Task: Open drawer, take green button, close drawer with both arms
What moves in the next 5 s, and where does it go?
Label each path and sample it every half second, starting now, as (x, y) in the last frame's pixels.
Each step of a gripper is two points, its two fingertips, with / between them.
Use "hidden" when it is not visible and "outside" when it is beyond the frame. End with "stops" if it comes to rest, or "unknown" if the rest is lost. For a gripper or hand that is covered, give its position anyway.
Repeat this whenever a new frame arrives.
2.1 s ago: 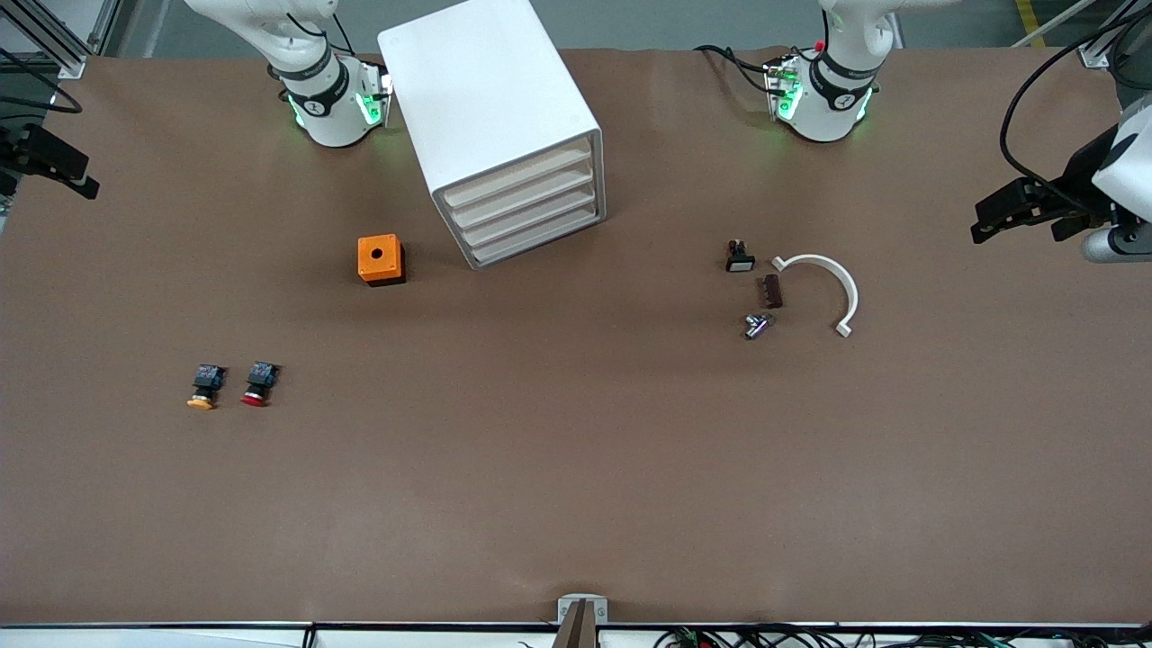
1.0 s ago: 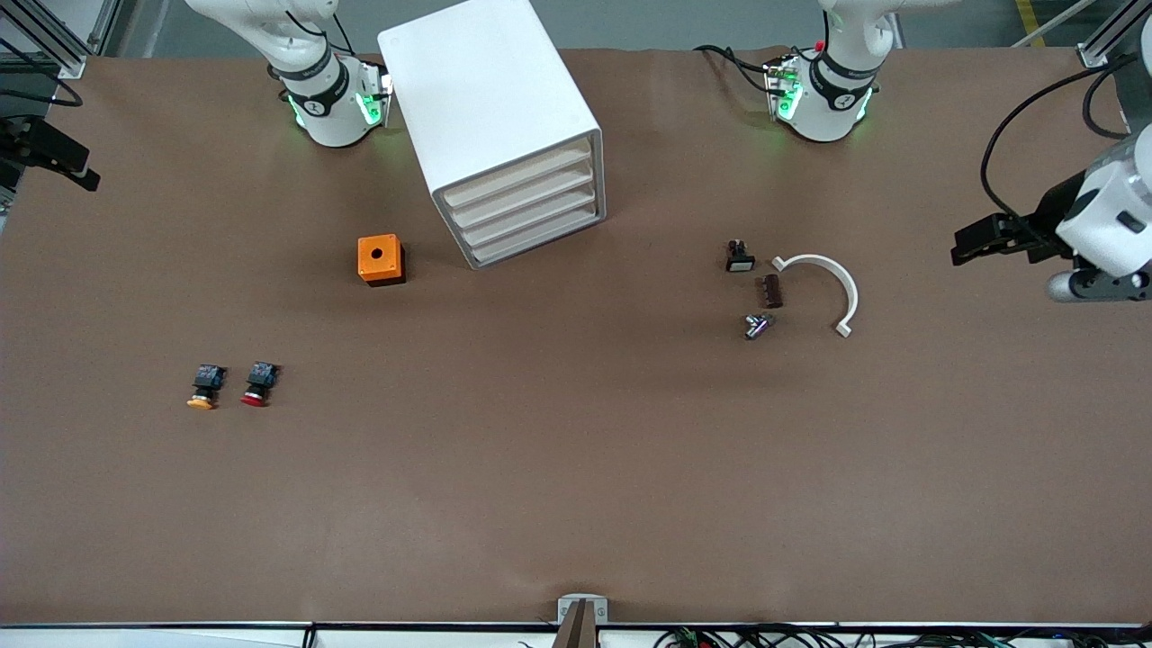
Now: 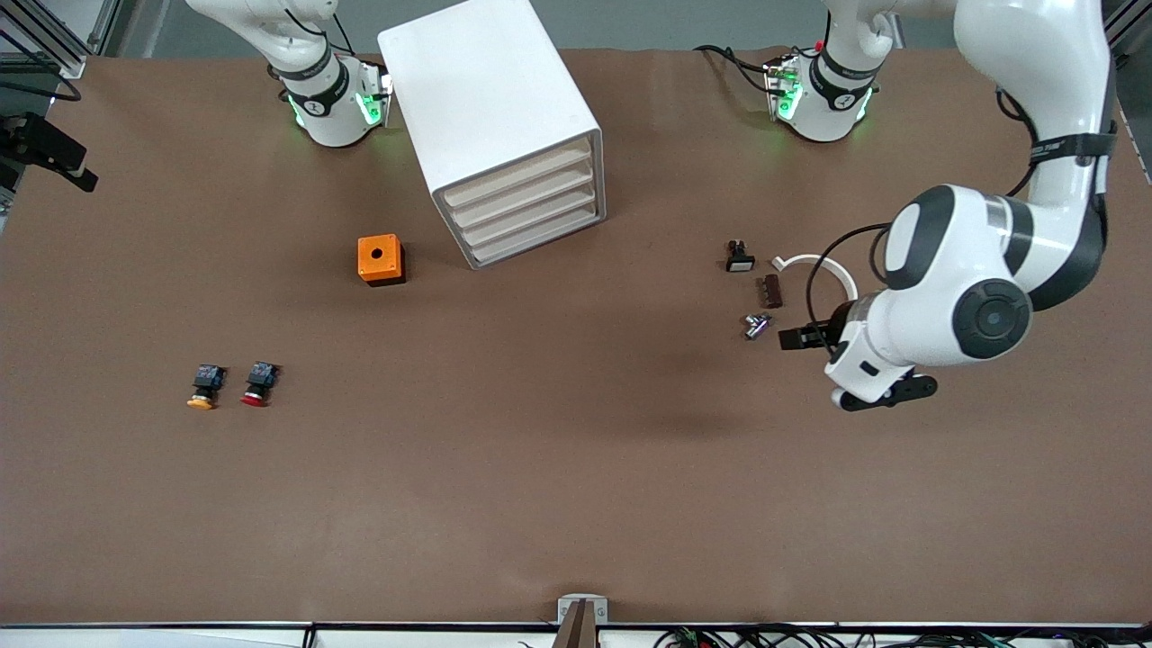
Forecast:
robot's left gripper: (788, 338)/(844, 327) (725, 340)/(774, 318) (656, 335)/(693, 297) (629, 335)/(651, 284) (607, 302)/(617, 256) (598, 280)/(600, 244) (583, 251)/(583, 227) (573, 219)/(573, 201) (574, 193)/(574, 179) (575, 189)/(575, 184) (581, 200)/(581, 196)

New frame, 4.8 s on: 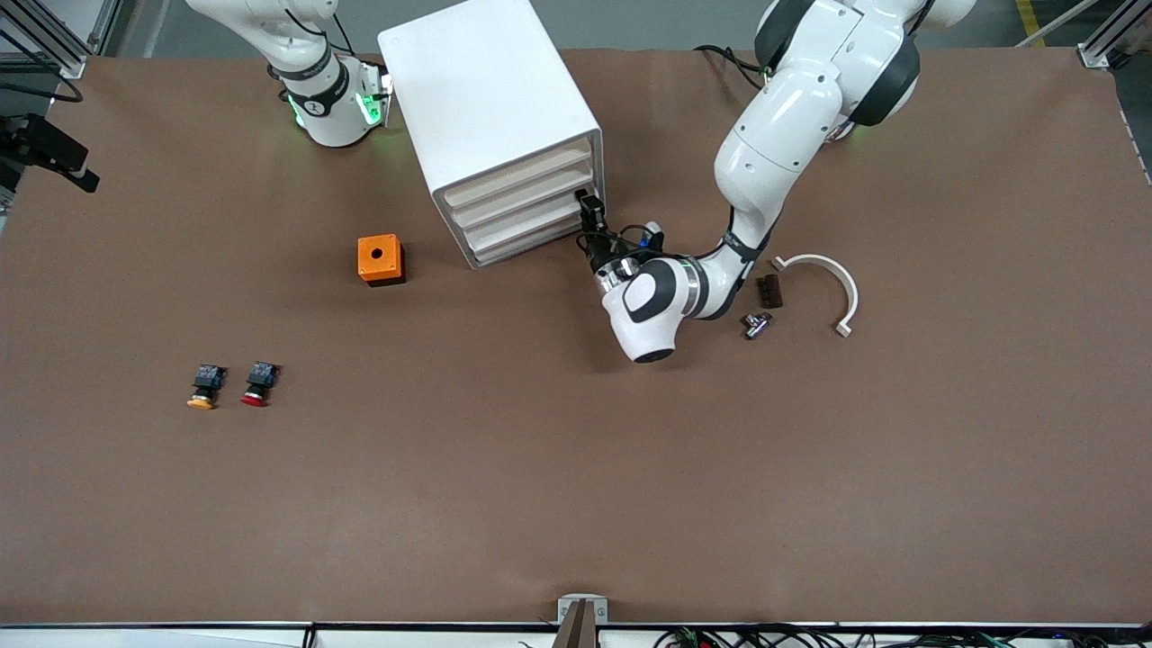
white drawer: (509, 182) (523, 205) (535, 228) (542, 242) stops
green push button: hidden (560, 218) (566, 230) (574, 244) stops
robot's left gripper: (578, 193)/(578, 190) (590, 216)/(591, 212) (607, 248)/(607, 242) (615, 265)/(615, 258) (619, 278)/(619, 267) (617, 304)/(622, 269) (607, 316)/(632, 272) (623, 348)/(654, 306) (645, 371)/(678, 334) (647, 392)/(680, 358) (668, 410)/(704, 378)
robot's right gripper: (19, 183)/(93, 186) (20, 183)/(94, 186) (13, 181)/(88, 185) (13, 184)/(88, 188) (36, 217)/(106, 221) (52, 254)/(117, 260) (46, 261)/(112, 267) (48, 260)/(113, 269) (50, 260)/(114, 269) (52, 259)/(116, 270) (62, 258)/(124, 273)

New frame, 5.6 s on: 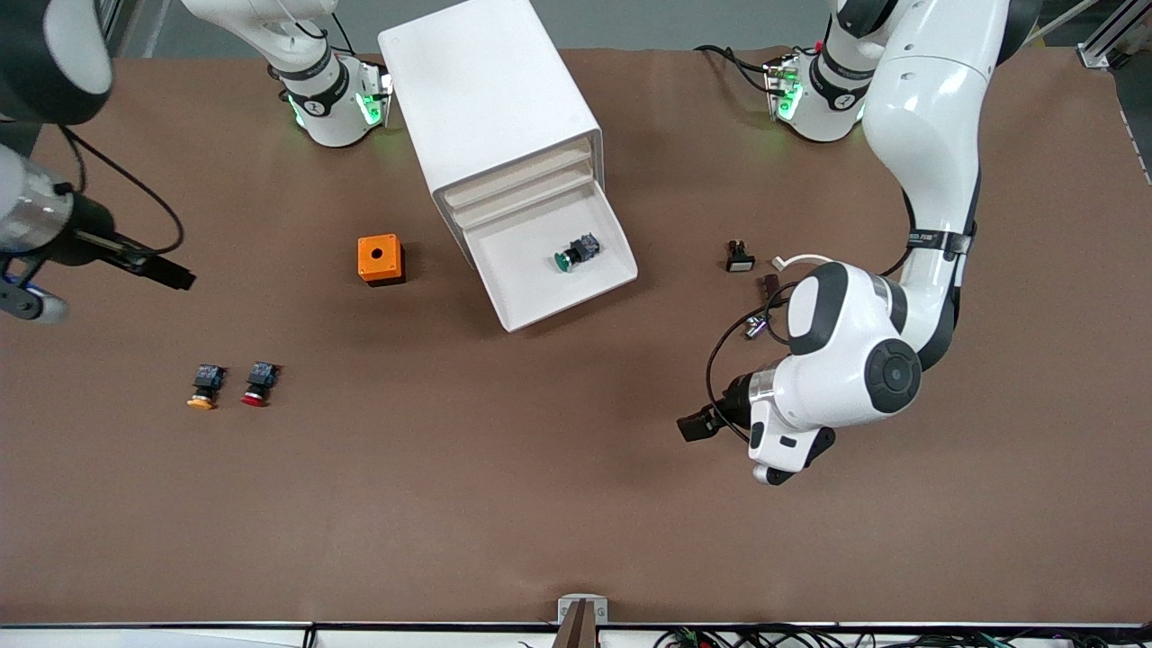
robot's left gripper: (682, 425)/(723, 398) (676, 437)/(723, 415) (648, 423)/(694, 398) (621, 403)/(669, 380) (635, 402)/(681, 378) (639, 401)/(682, 374) (642, 403)/(682, 372) (647, 402)/(687, 371) (647, 408)/(685, 377) (645, 416)/(679, 380) (641, 413)/(675, 377)
robot's right gripper: (129, 255)/(186, 281) (272, 238)/(317, 278) (385, 241)/(421, 286) (479, 246)/(505, 292) (525, 243)/(548, 288) (567, 219)/(595, 258) (569, 216)/(598, 254) (566, 219)/(596, 256) (564, 224)/(592, 259) (573, 239)/(589, 259) (570, 259)/(583, 275)

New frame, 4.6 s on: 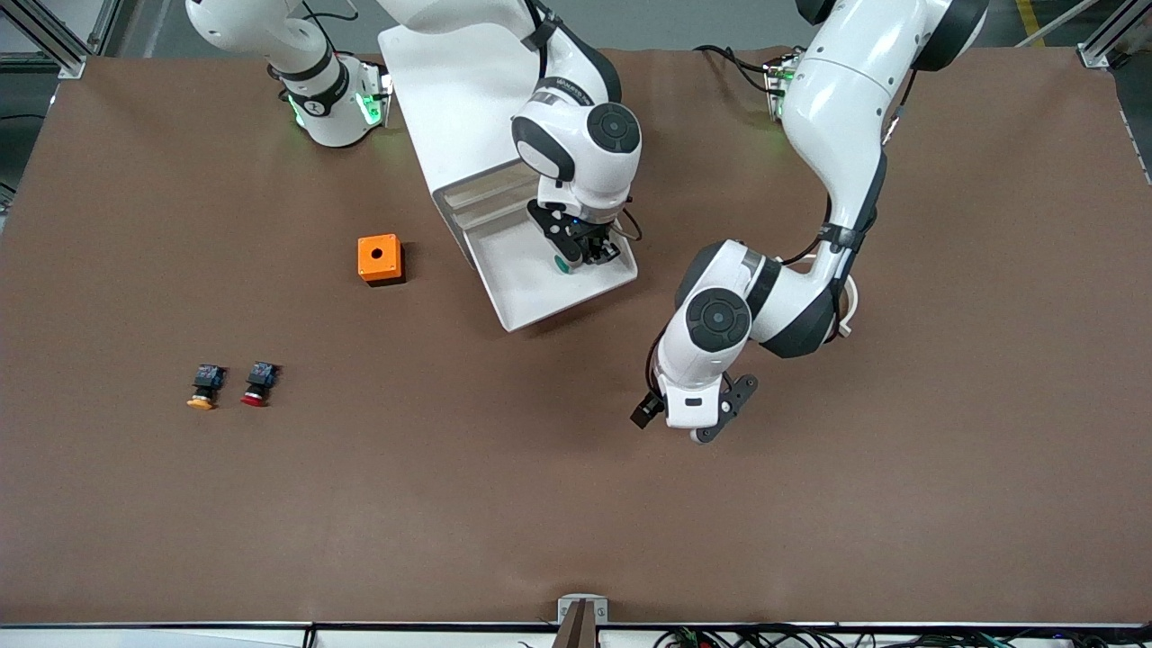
white drawer: (545, 250) (545, 250) (545, 250) (545, 250) (545, 250) (543, 246) (540, 239) (532, 224) (519, 202) (511, 188) (508, 180)
green push button: (576, 254) (564, 273) (460, 315) (337, 349) (290, 367) (281, 377) (285, 382) (296, 383) (302, 384) stops
robot's left gripper: (644, 415)/(678, 379) (635, 408)/(671, 374) (616, 394)/(655, 364) (586, 370)/(627, 343) (574, 354)/(616, 329) (550, 326)/(592, 306) (539, 311)/(582, 293) (528, 296)/(572, 279) (515, 276)/(557, 258) (503, 258)/(544, 240) (497, 247)/(538, 229)
robot's right gripper: (576, 243)/(588, 258) (556, 267)/(570, 284) (439, 307)/(459, 321) (335, 332)/(356, 341) (283, 355)/(304, 360) (272, 372)/(292, 376) (278, 376)/(298, 379) (292, 375)/(312, 379) (297, 377)/(316, 381) (292, 375)/(323, 381) (253, 373)/(302, 383)

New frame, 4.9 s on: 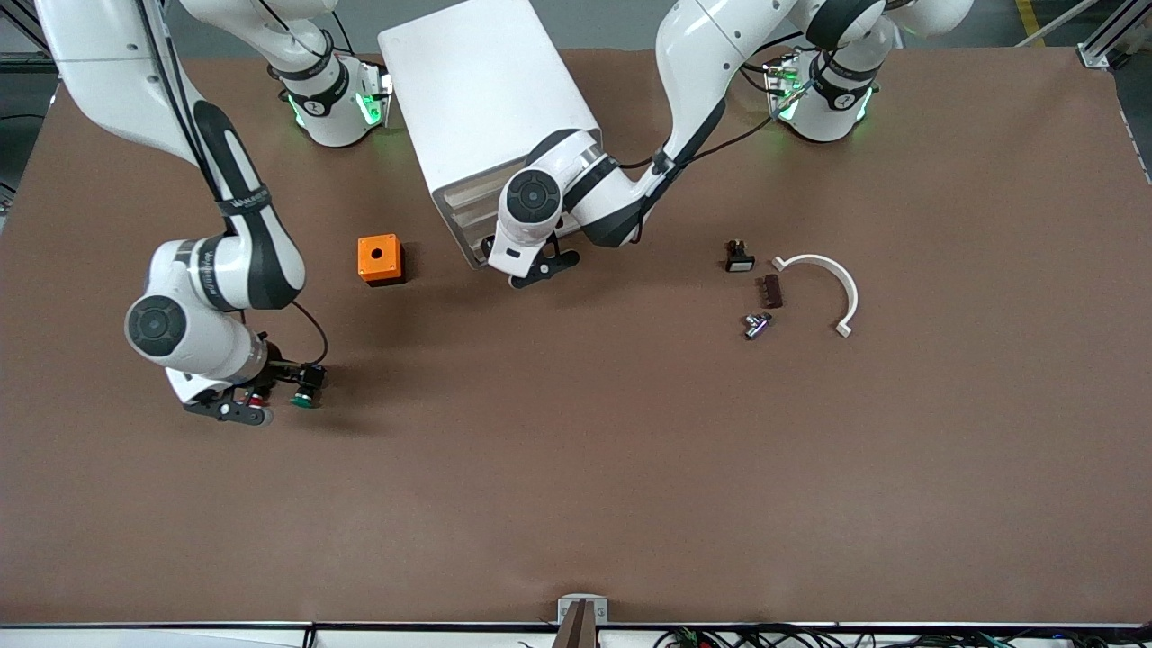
robot's left gripper: (498, 248)/(539, 231) (497, 247)/(538, 229) (499, 268)/(540, 248) (531, 319)/(571, 292) (602, 379)/(638, 343) (658, 404)/(689, 363) (720, 389)/(761, 355) (805, 331)/(859, 316) (888, 242)/(946, 237) (935, 225)/(1001, 223) (970, 246)/(1041, 243)
robot's right gripper: (267, 371)/(314, 380) (209, 373)/(265, 384) (152, 344)/(215, 352) (75, 265)/(147, 275) (75, 216)/(144, 225) (67, 222)/(137, 232) (35, 217)/(109, 228) (44, 178)/(118, 189) (73, 159)/(143, 166) (76, 141)/(146, 148) (89, 134)/(158, 139)

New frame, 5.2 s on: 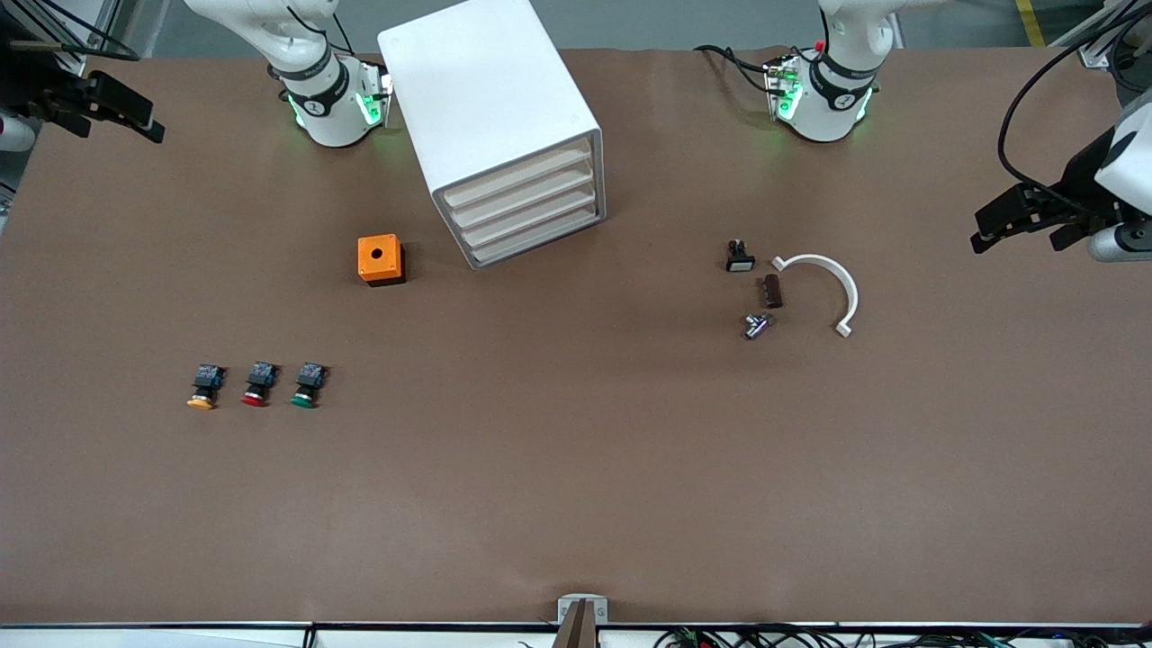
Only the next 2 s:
robot's right gripper: (92, 131)/(160, 136) (51, 77)/(112, 81) (57, 108)/(125, 110) outside/(69, 121) (31, 133)/(112, 141)

